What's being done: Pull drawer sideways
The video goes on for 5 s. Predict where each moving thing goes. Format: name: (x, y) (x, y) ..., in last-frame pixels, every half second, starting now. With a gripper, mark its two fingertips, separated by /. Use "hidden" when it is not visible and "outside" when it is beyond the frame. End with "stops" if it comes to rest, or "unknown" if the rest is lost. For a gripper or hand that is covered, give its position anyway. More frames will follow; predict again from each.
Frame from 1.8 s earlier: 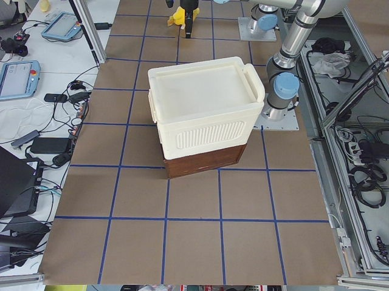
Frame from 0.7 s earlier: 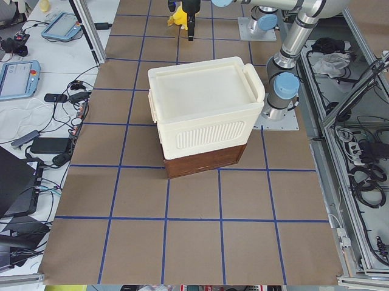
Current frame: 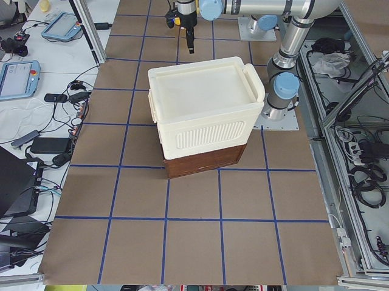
black robot gripper: (191, 53)/(190, 46) (196, 69)/(195, 62) (201, 85)/(199, 78) (199, 94)/(198, 86) (196, 100)/(194, 92) (194, 105)/(192, 98) (192, 108)/(191, 101) (192, 108)/(191, 102) (192, 107)/(191, 104) stops

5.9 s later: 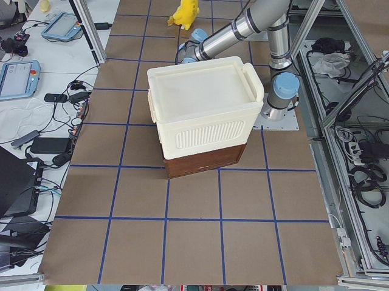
black robot gripper: (193, 102)/(192, 100) (193, 100)/(193, 98) (193, 98)/(193, 96) (194, 96)/(193, 95) (194, 95)/(193, 93) stops

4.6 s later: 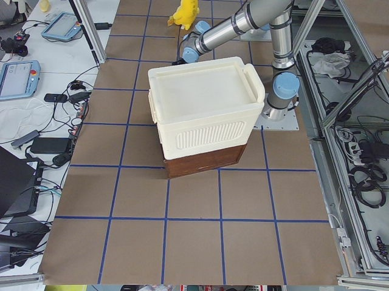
black robot gripper: (193, 93)/(193, 91) (193, 92)/(192, 90) (193, 92)/(192, 90) (193, 91)/(192, 89) (193, 90)/(192, 89) (193, 90)/(193, 88) (194, 89)/(193, 87) (194, 89)/(193, 86) (194, 89)/(193, 84) (195, 79)/(194, 72) (195, 62)/(194, 55)

